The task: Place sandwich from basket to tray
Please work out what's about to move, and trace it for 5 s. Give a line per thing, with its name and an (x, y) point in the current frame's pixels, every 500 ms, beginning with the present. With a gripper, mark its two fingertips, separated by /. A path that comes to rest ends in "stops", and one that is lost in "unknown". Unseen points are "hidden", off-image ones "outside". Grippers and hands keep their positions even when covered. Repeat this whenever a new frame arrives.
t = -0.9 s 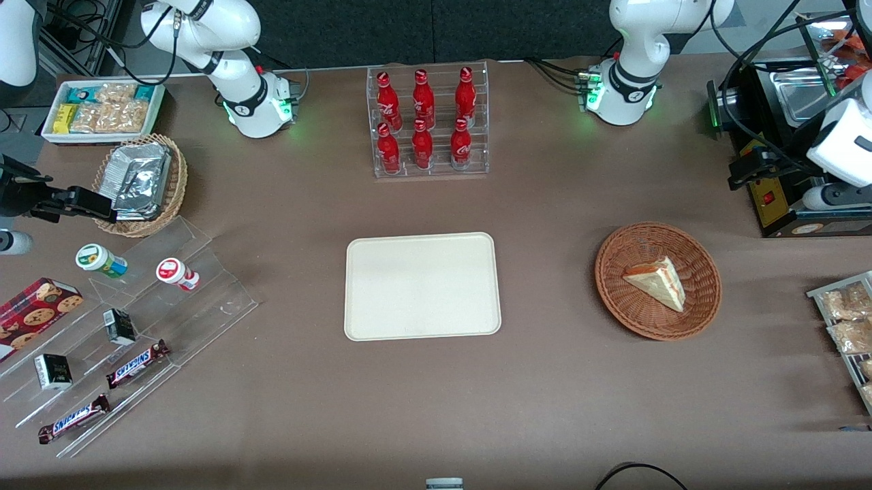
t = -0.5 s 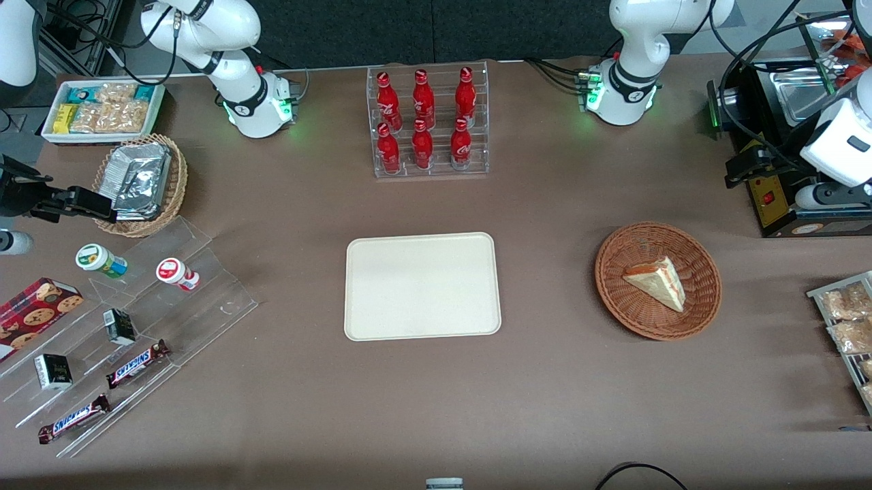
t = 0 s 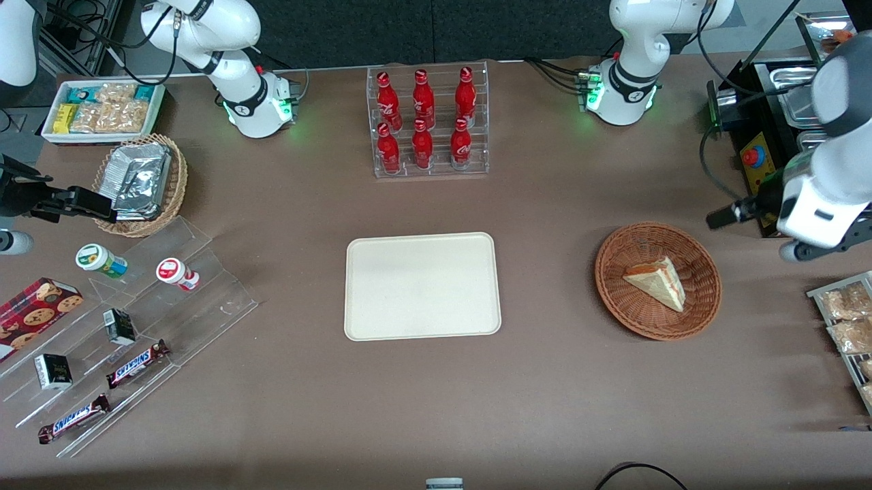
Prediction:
triangular sandwich: (658, 283) (658, 283) (658, 283) (658, 283) (658, 283) (656, 280) (648, 265) (606, 247) (536, 240) (470, 251) (438, 268)
gripper: (711, 224)/(757, 207) (692, 267)/(713, 233) (675, 276)/(688, 242) (667, 284)/(676, 251) (657, 289)/(666, 257) (654, 286)/(660, 265) (645, 269)/(648, 262) (615, 229)/(620, 224) (527, 205)/(533, 203) (456, 221)/(463, 219) (432, 245)/(438, 244)

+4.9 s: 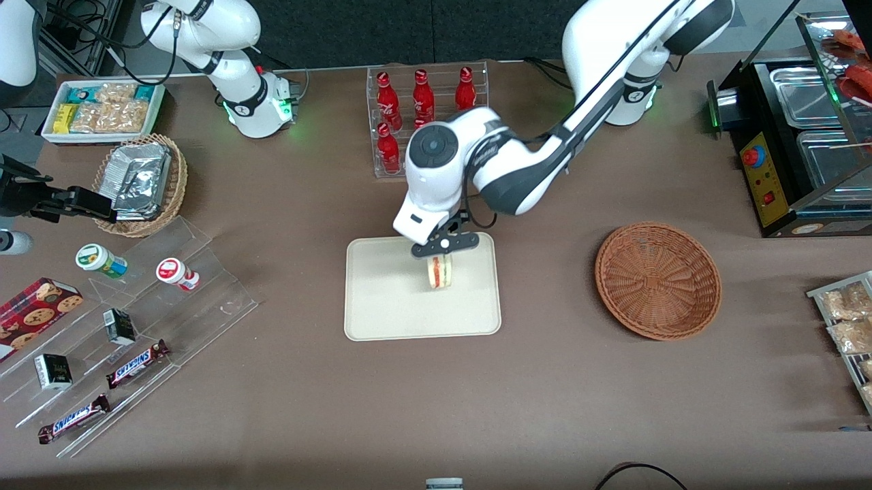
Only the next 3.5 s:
triangular sandwich: (439, 267) (436, 273) (433, 279) stops
gripper: (434, 239)/(440, 238) (431, 259)/(436, 258) (429, 265)/(434, 264) (415, 270)/(443, 265) (463, 253)/(506, 233) (545, 256)/(585, 227) (646, 223)/(696, 201) (672, 198)/(727, 188)

